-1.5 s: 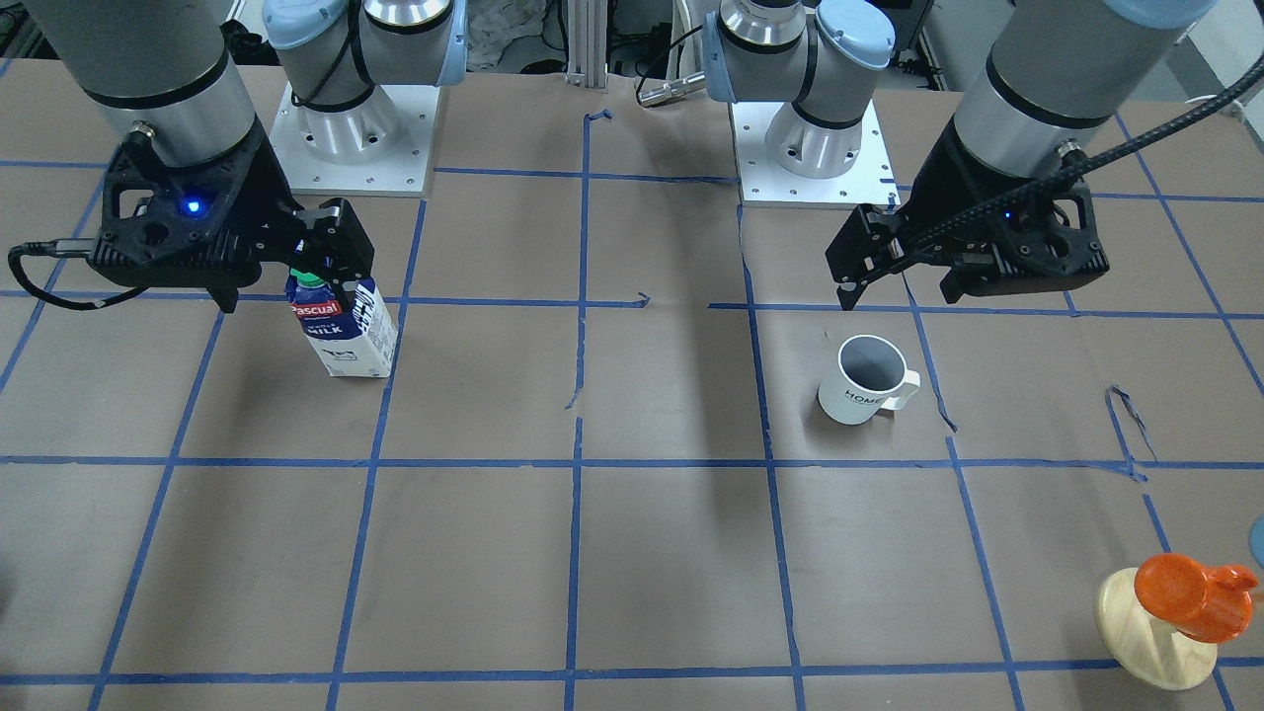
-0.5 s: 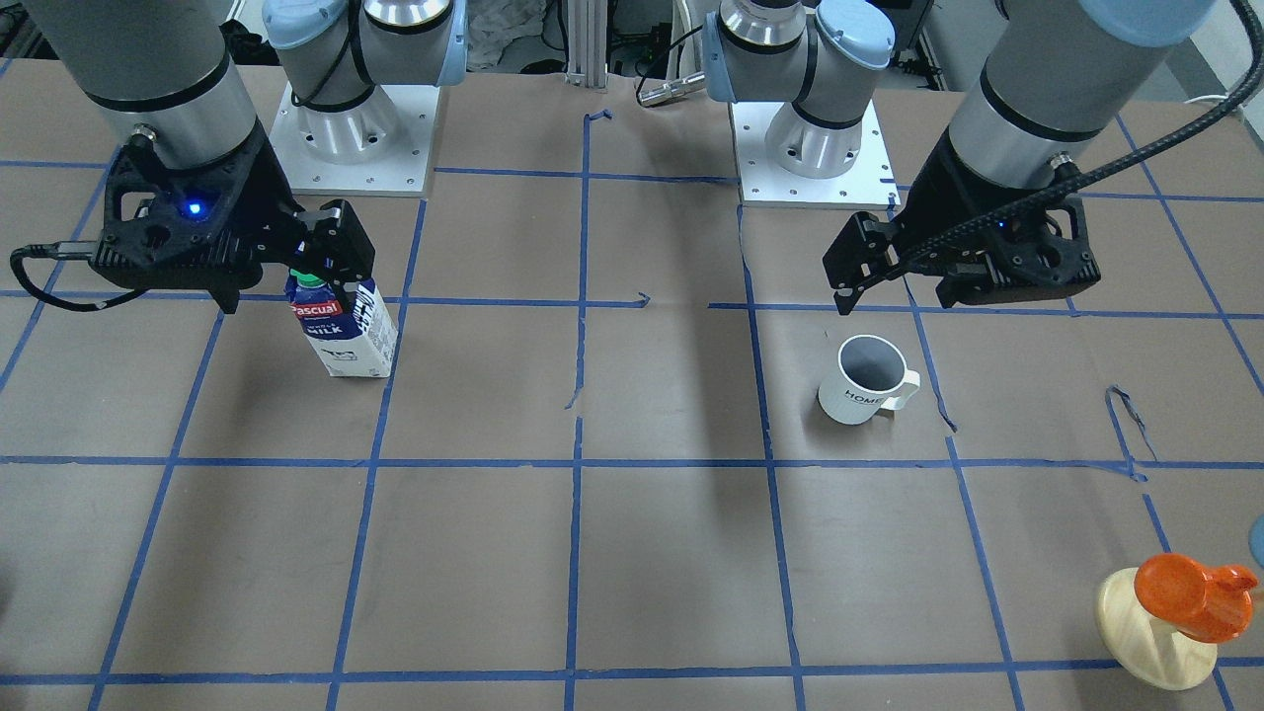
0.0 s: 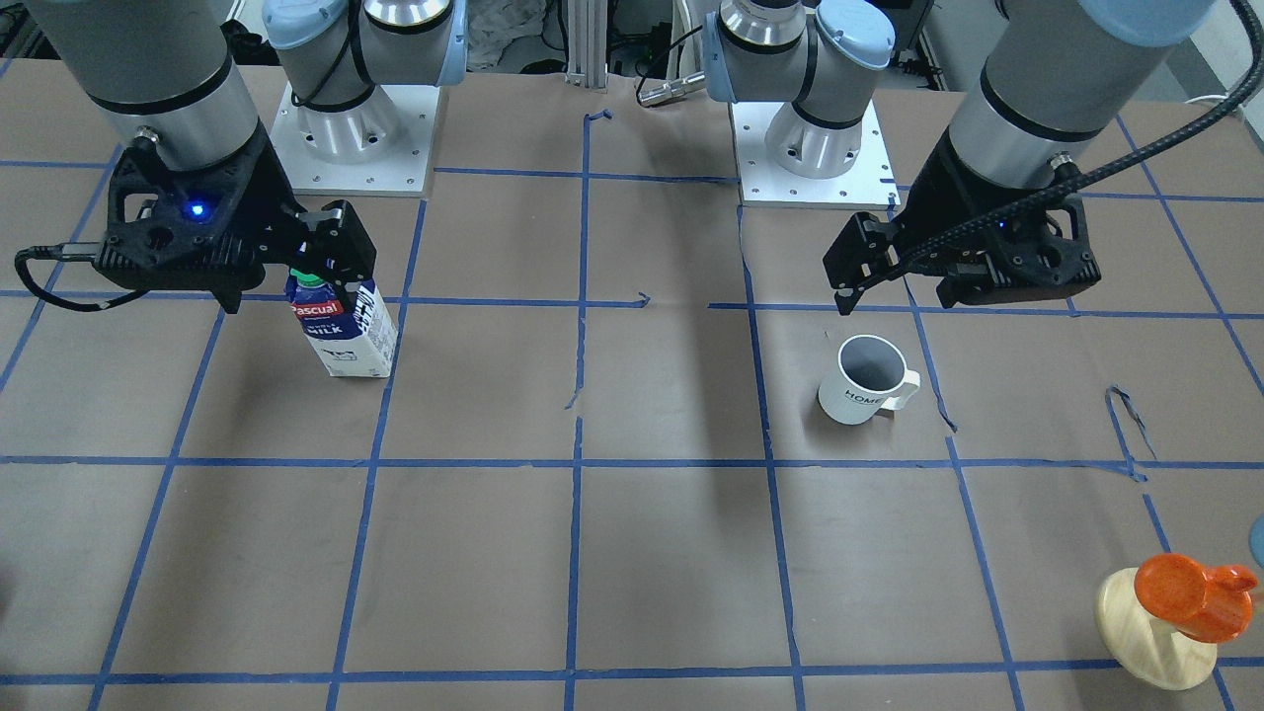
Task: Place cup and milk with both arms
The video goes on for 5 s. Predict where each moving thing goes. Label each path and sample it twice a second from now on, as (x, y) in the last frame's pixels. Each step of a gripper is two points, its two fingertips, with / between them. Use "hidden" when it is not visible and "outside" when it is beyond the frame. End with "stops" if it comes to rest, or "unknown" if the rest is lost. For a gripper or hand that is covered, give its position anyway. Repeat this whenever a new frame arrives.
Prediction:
blue and white milk carton: (344, 324) (344, 324) (344, 324) (344, 324) (344, 324) (344, 324) (344, 324) (344, 324) (338, 330) (322, 348) (307, 366)
robot's left gripper: (937, 300)/(844, 308) (937, 299)/(845, 307) (936, 299)/(844, 307) (935, 299)/(844, 307) (940, 316)/(853, 326) (974, 326)/(901, 347) (952, 318)/(891, 343) (917, 322)/(862, 346) (905, 325)/(852, 349) (906, 329)/(854, 354) (911, 337)/(859, 362)
robot's right gripper: (348, 304)/(242, 304) (348, 304)/(242, 304) (348, 304)/(242, 304) (346, 304)/(240, 303) (339, 297)/(239, 299) (344, 275)/(259, 274) (352, 264)/(274, 262) (352, 265)/(284, 263) (337, 268)/(302, 267) (327, 276)/(294, 275) (304, 303)/(268, 302)

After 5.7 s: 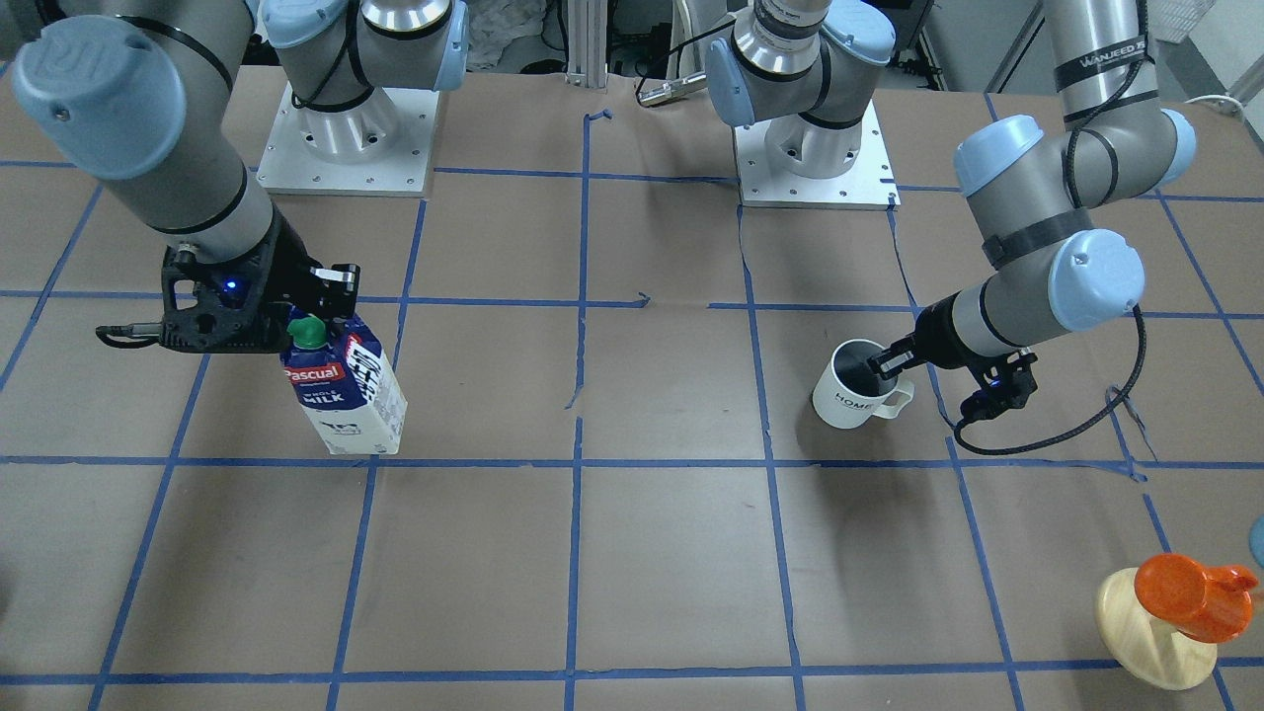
blue and white milk carton: (346, 385) (382, 392) (419, 400) (456, 407) (456, 407) (457, 409) (467, 439) (476, 468) (481, 479) stops
white mug: (857, 385) (809, 425) (760, 464) (711, 503) (647, 493) (587, 484) stops
robot's left gripper: (882, 360)/(871, 366) (894, 395)/(892, 397) (839, 440)/(837, 443) (729, 467)/(727, 470) (631, 461)/(628, 464) (606, 449)/(603, 453) (638, 435)/(602, 476) (775, 433)/(717, 480) (909, 410)/(835, 444) (962, 375)/(880, 400) (963, 362)/(874, 378)
robot's right gripper: (341, 326)/(305, 326) (442, 332)/(408, 331) (461, 341)/(426, 340) (461, 343)/(426, 342) (461, 344)/(426, 343) (460, 344)/(425, 343) (462, 379)/(427, 378) (476, 424)/(441, 422) (490, 420)/(455, 420) (497, 419)/(452, 418) (492, 412)/(402, 409)

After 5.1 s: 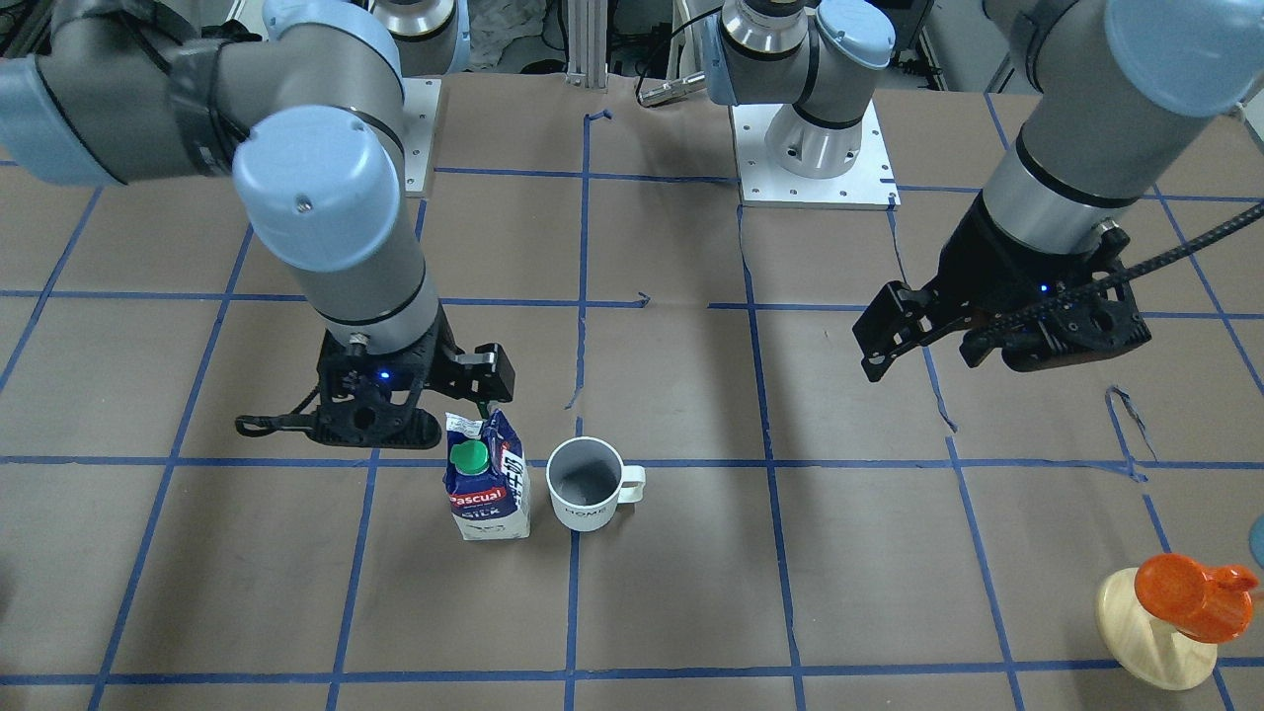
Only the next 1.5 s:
robot's left gripper: (960, 359)/(871, 373) (954, 337)/(859, 345) (951, 323)/(857, 328) (959, 311)/(864, 317)
robot's right gripper: (480, 406)/(389, 402) (357, 302)/(255, 302) (339, 250)/(236, 252) (341, 280)/(238, 282)

